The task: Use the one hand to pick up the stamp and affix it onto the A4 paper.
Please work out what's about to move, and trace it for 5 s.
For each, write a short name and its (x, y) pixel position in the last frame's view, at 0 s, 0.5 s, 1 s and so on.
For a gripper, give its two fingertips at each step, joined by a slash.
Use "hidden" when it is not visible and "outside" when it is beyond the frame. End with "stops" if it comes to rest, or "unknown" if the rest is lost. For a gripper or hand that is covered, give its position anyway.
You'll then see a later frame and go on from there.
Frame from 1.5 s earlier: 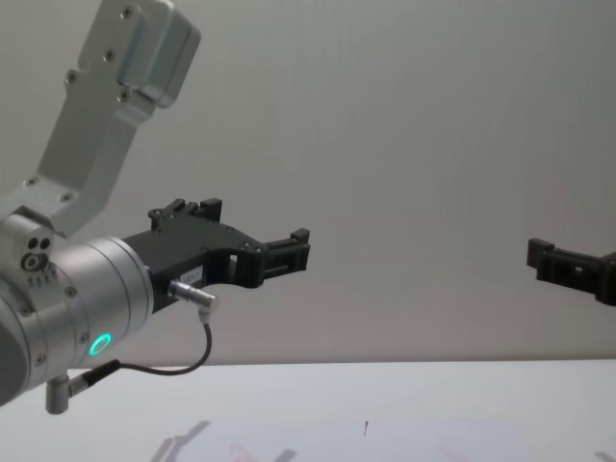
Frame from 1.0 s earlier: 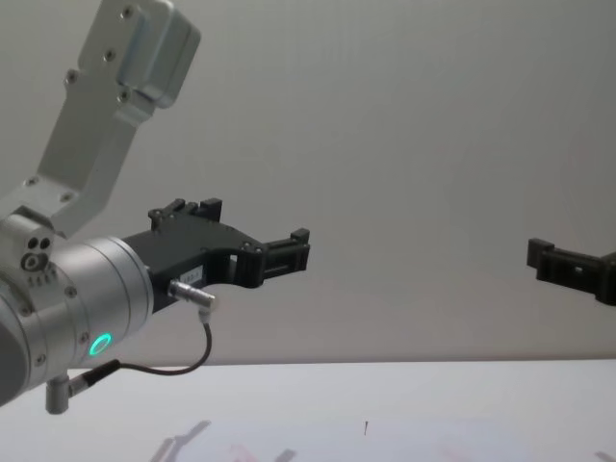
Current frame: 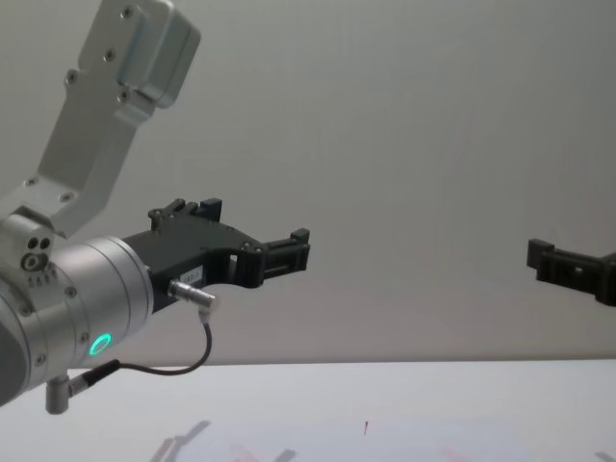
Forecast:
wooden stamp: hidden hidden hidden hidden hidden hidden hidden (603, 435) (559, 415) (487, 414) (474, 431)
right gripper: (535, 252)/(614, 232) (562, 311)/(614, 293) (589, 370)/(614, 355) (611, 417)/(614, 404) outside outside outside (597, 442)/(614, 432) (550, 417)/(583, 407) (479, 416)/(510, 405) (467, 432)/(497, 421)

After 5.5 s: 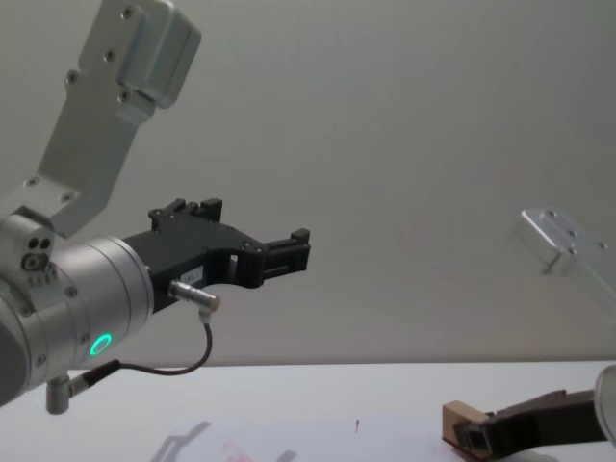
wooden stamp: (468, 430) (469, 344) (526, 327) (589, 420) hidden hidden hidden (602, 429) (602, 416) (610, 420) (614, 430)
right gripper: (460, 431)/(490, 421) (463, 345)/(493, 334) (518, 328)/(551, 318) (589, 428)/(605, 419) outside outside outside (603, 443)/(614, 433) (603, 430)/(614, 419) (614, 433)/(614, 423) outside

